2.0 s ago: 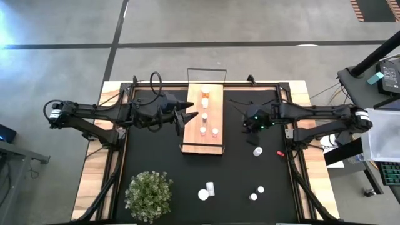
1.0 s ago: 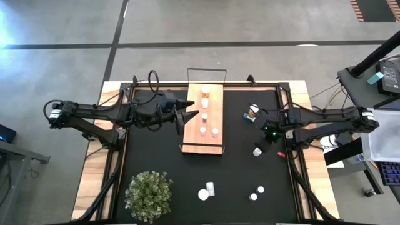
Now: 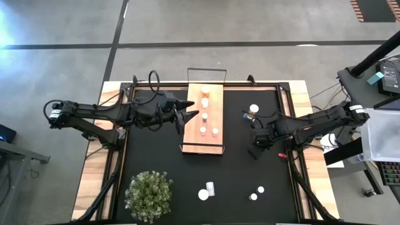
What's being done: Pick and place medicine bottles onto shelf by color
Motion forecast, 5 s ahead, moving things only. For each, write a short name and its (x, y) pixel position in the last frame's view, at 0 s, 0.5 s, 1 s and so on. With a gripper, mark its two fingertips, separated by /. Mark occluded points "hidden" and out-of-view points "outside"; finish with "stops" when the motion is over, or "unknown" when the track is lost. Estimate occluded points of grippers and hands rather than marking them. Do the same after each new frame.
white medicine bottle: hidden hidden hidden hidden hidden (219, 116) (217, 115) (216, 114) (217, 113) (204, 103) (191, 95)
robot's left gripper: (195, 103)/(199, 110) (195, 103)/(199, 110) (195, 102)/(199, 110) (198, 103)/(201, 112) (208, 107)/(210, 117) (214, 110)/(216, 120) (216, 110)/(217, 117) (216, 111)/(217, 116) (216, 111)/(217, 116) (202, 90)/(204, 95) (188, 92)/(191, 96)
robot's right gripper: (254, 151)/(259, 146) (256, 152)/(259, 148) (256, 150)/(259, 146) (242, 132)/(245, 128) (228, 122)/(231, 118) (217, 114)/(219, 108) (216, 114)/(219, 108) (217, 114)/(219, 108) (223, 112)/(227, 102) (243, 97)/(248, 87) (247, 100)/(253, 91)

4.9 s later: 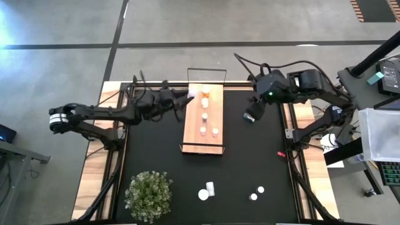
white medicine bottle: (191, 94) (192, 99) (193, 104) (191, 102) (191, 103) (192, 103) stops
robot's left gripper: (191, 91)/(193, 96) (189, 97)/(192, 100) (193, 105)/(195, 108) (190, 100)/(192, 103) (191, 102)/(193, 105) (191, 104)/(193, 107) (192, 104)/(194, 107) (194, 103)/(196, 106) (192, 103)/(196, 106) (191, 99)/(195, 103) (191, 93)/(194, 98)
robot's right gripper: (247, 99)/(253, 89) (244, 104)/(250, 95) (250, 105)/(255, 96) (254, 103)/(261, 95) stops

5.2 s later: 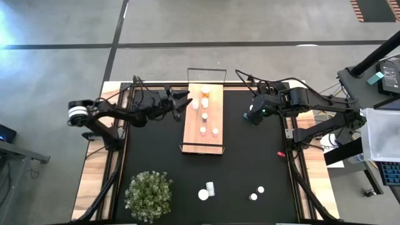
blue bottle with white cap: (249, 117) (249, 117) hidden (249, 117) (249, 117) (249, 117) (249, 117) (249, 117) (249, 117) (250, 117) (250, 108)
robot's left gripper: (190, 92)/(192, 98) (186, 94)/(187, 101) (181, 88)/(181, 95) (179, 78)/(179, 85) (177, 75)/(178, 82) (167, 68)/(168, 76) (163, 66)/(165, 74) (162, 66)/(165, 73) (162, 66)/(165, 73) (163, 66)/(166, 74) (180, 65)/(184, 71)
robot's right gripper: (252, 103)/(259, 96) (252, 104)/(259, 96) (245, 101)/(252, 93) (249, 105)/(256, 98) (251, 119)/(257, 114) (250, 121)/(257, 117) (248, 119)/(254, 114) (249, 120)/(255, 115) (249, 120)/(253, 117) (250, 122)/(253, 120) (251, 111)/(254, 109)

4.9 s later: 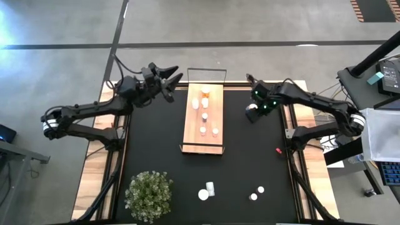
blue bottle with white cap: (251, 111) (245, 96) (237, 96) (229, 96) (224, 95) (224, 96) (224, 97) (225, 97) (225, 91) (222, 80) (218, 71)
robot's left gripper: (178, 67)/(182, 73) (199, 75)/(201, 82) (212, 82)/(212, 90) (219, 88)/(218, 97) (221, 88)/(220, 97) (221, 91)/(220, 98) (221, 95)/(221, 99) (221, 95)/(221, 99) (221, 88)/(221, 92) (217, 77)/(217, 82) (214, 69)/(214, 75)
robot's right gripper: (252, 115)/(255, 112) (246, 101)/(249, 99) (240, 101)/(242, 99) (231, 101)/(233, 98) (226, 100)/(228, 97) (226, 101)/(227, 99) (227, 102)/(228, 99) (228, 102)/(229, 96) (233, 98)/(234, 91) (238, 83)/(238, 73) (228, 71)/(228, 58)

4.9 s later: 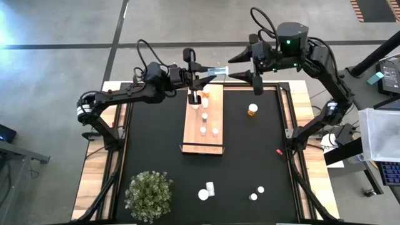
blue bottle with white cap: (218, 71) (219, 69) (228, 120) (252, 132) (259, 135) (258, 134) (258, 134) (258, 134) (258, 135) (258, 135) (256, 130)
robot's left gripper: (214, 70)/(214, 75) (214, 67)/(215, 72) (214, 67)/(215, 72) (218, 69)/(219, 73) (218, 65)/(219, 70) (210, 53)/(214, 60) (199, 40)/(204, 46) (192, 33)/(197, 38) (192, 33)/(198, 38) (193, 33)/(198, 39) (195, 36)/(200, 42)
robot's right gripper: (230, 73)/(230, 60) (227, 71)/(226, 58) (229, 74)/(228, 61) (239, 94)/(240, 84) (253, 108)/(258, 103) (255, 121)/(263, 121) (258, 124)/(266, 127) (253, 126)/(261, 129) (254, 130)/(261, 132) (253, 132)/(259, 133) (254, 131)/(257, 131)

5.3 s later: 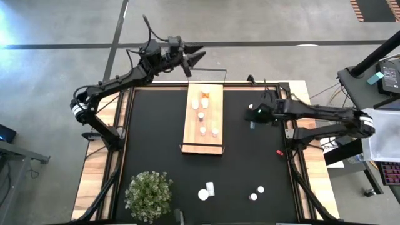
blue bottle with white cap: (253, 122) (244, 85) (232, 73) (220, 70) (215, 70) (214, 71) (214, 72) (214, 84) (211, 112) stops
robot's left gripper: (203, 46)/(205, 52) (213, 67)/(214, 72) (217, 80)/(217, 85) (217, 70)/(217, 81) (216, 66)/(217, 77) (216, 69)/(217, 75) (217, 71)/(217, 75) (215, 86)/(215, 89) (211, 114)/(210, 117) stops
robot's right gripper: (249, 117)/(252, 117) (241, 78)/(244, 77) (224, 70)/(226, 67) (215, 66)/(218, 63) (212, 66)/(214, 63) (212, 66)/(214, 63) (213, 69)/(215, 65) (229, 83)/(233, 75) (228, 107)/(229, 98) (220, 116)/(218, 107) (216, 114)/(214, 105)

